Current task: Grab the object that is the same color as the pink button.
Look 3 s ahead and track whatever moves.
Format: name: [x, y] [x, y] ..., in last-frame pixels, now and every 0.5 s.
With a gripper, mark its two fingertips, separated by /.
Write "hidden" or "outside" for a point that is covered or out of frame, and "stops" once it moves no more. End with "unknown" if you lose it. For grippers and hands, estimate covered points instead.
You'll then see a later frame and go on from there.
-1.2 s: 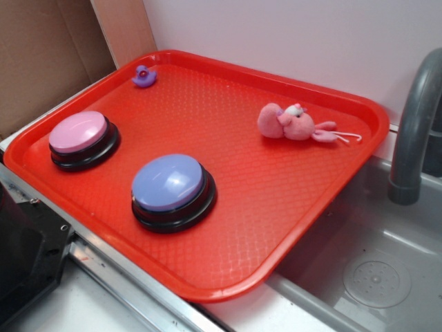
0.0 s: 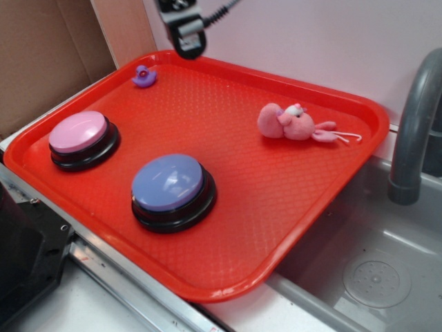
pink plush bunny: [296, 124] [296, 124] [296, 124] [283, 102] [271, 79] [244, 47] [191, 2]
robot's right gripper: [185, 32]/[199, 56] [257, 72]/[267, 99] [279, 101]/[288, 129] [271, 116]/[276, 141] [267, 122]/[271, 139] [218, 60]/[227, 75] outside

